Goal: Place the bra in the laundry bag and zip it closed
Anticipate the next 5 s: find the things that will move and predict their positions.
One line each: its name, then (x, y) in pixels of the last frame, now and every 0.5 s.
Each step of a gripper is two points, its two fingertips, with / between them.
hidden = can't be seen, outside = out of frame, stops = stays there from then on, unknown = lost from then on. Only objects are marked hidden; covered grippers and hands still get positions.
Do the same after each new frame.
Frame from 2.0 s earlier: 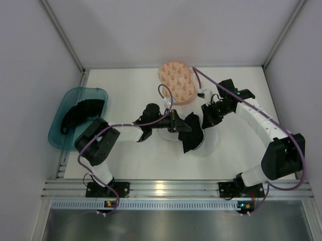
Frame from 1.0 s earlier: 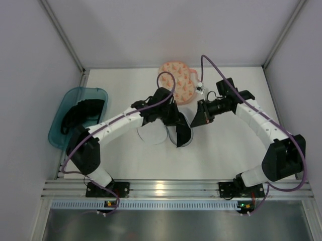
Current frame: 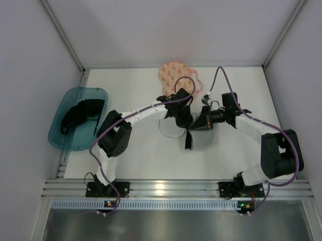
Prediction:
black bra: (189, 135) (176, 130) (180, 132) (186, 130) (187, 135) (186, 139) (186, 139) (186, 140) (186, 141) (187, 149) (185, 157)
white mesh laundry bag: (191, 132) (170, 130) (175, 131) (179, 130) (178, 135) (177, 136) (177, 136) (178, 135) (179, 136) (182, 148) (182, 158)
robot's left gripper: (192, 128)/(192, 128) (178, 124)/(178, 124) (185, 131)/(185, 131) (190, 139)/(191, 139) (177, 117)/(192, 119) (135, 133)/(146, 128) (144, 140)/(155, 130) (157, 135)/(163, 129) (159, 125)/(159, 125) (164, 129)/(164, 129) (168, 144)/(168, 144)
robot's right gripper: (189, 129)/(189, 129) (187, 133)/(187, 133) (184, 133)/(184, 133) (199, 132)/(199, 132) (200, 138)/(200, 138) (198, 142)/(198, 142) (198, 142)/(198, 142) (197, 143)/(197, 143) (197, 142)/(197, 142) (199, 131)/(201, 132) (204, 126)/(209, 127)

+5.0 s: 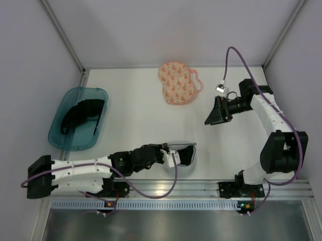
black bra: (184, 157) (170, 170) (166, 173) hidden hidden hidden hidden hidden hidden hidden hidden
white mesh laundry bag: (181, 159) (175, 165) (173, 171) (174, 173) (174, 173) (172, 172) (179, 162) (182, 160) (186, 155) stops
robot's left gripper: (167, 144)/(167, 144) (168, 160)/(168, 160) (166, 167)/(166, 167) (166, 171)/(166, 171) (165, 170)/(165, 170) (163, 161)/(163, 161) (154, 141)/(154, 150) (150, 128)/(155, 143) (158, 138)/(167, 143) (167, 149)/(174, 148) (174, 146)/(174, 146)
robot's right gripper: (205, 123)/(210, 124) (193, 131)/(197, 130) (182, 148)/(182, 146) (173, 156)/(171, 151) (167, 154)/(167, 153) (174, 156)/(174, 156) (186, 145)/(186, 145) (197, 148)/(197, 148) (199, 141)/(199, 141) stops

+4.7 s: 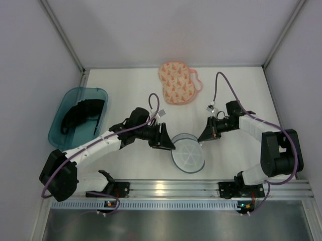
white mesh laundry bag: (188, 153) (185, 153) (181, 153) (178, 151) (176, 150) (177, 146) (178, 147) (178, 148) (179, 147) (180, 145) (181, 145)
robot's left gripper: (171, 148)/(175, 148) (173, 143)/(173, 143) (169, 143)/(169, 143) (168, 143)/(168, 143) (163, 133)/(165, 133) (153, 144)/(157, 144) (156, 143)/(160, 143) (162, 146)/(162, 146) (166, 140)/(166, 140) (167, 143)/(167, 143) (169, 135)/(170, 136)
robot's right gripper: (198, 140)/(198, 140) (197, 142)/(201, 143) (193, 143)/(196, 140) (189, 150)/(191, 145) (186, 149)/(186, 149) (187, 145)/(187, 145) (188, 148)/(188, 148) (188, 147)/(189, 147) (186, 149)/(188, 148) (189, 151)/(188, 151) (188, 151)/(188, 151)

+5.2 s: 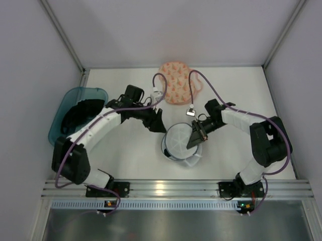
black bra: (176, 148) hidden (176, 143) (176, 143) (176, 143) hidden hidden (175, 139) (176, 136) hidden hidden
white mesh laundry bag: (182, 144) (182, 141) (182, 139) (181, 139) (181, 139) (180, 139) (180, 139) (179, 135) (177, 140) (179, 141) (181, 142)
robot's left gripper: (162, 126)/(166, 131) (172, 134)/(169, 148) (184, 159)/(179, 162) (180, 156)/(174, 160) (180, 151)/(174, 154) (184, 149)/(179, 152) (182, 150)/(181, 150) (176, 152)/(176, 152) (176, 157)/(176, 157) (177, 154)/(177, 154) (182, 151)/(182, 151)
robot's right gripper: (187, 148)/(187, 148) (183, 142)/(183, 142) (182, 138)/(182, 138) (182, 137)/(182, 138) (182, 138)/(182, 138) (182, 138)/(182, 138) (181, 138)/(181, 138) (179, 133)/(179, 133) (176, 129)/(182, 131) (195, 117)/(202, 110) (182, 138)/(188, 137)

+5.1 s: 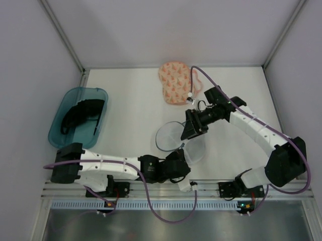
black bra: hidden hidden hidden (188, 137) (190, 144) hidden hidden (177, 143) (187, 146) (194, 148) hidden
white mesh laundry bag: (182, 142) (182, 140) (182, 139) (182, 143) (182, 150) (183, 149) (183, 148) (181, 147) (183, 152) (185, 155) (183, 149)
robot's left gripper: (182, 150)/(182, 150) (183, 147)/(183, 147) (187, 146)/(187, 146) (187, 154)/(187, 154) (181, 163)/(181, 163) (185, 156)/(185, 156) (192, 155)/(192, 155) (191, 163)/(191, 163) (185, 169)/(185, 169) stops
robot's right gripper: (181, 139)/(187, 138) (182, 139)/(190, 138) (181, 141)/(189, 141) (185, 136)/(185, 136) (183, 136)/(188, 134) (188, 142)/(196, 138) (184, 147)/(192, 144) (183, 140)/(183, 140) (182, 140)/(188, 137) (182, 148)/(188, 146) (183, 135)/(183, 135)

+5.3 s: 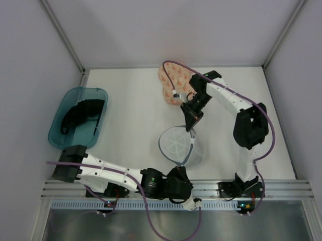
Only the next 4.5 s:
white mesh laundry bag: (181, 146) (181, 144) (180, 139) (178, 133) (174, 128) stops
robot's left gripper: (184, 169)/(184, 169) (190, 163)/(190, 163) (189, 155)/(189, 155) (188, 149)/(188, 149) (185, 156)/(185, 156) (188, 146)/(188, 146) (150, 117)/(158, 127) (149, 136)/(155, 143) (155, 133)/(160, 139) (159, 136)/(160, 136)
robot's right gripper: (188, 130)/(188, 130) (191, 122)/(197, 117) (190, 131)/(198, 129) (186, 125)/(186, 125) (179, 118)/(185, 117) (186, 127)/(194, 127) (187, 127)/(193, 130) (187, 128)/(190, 130) stops

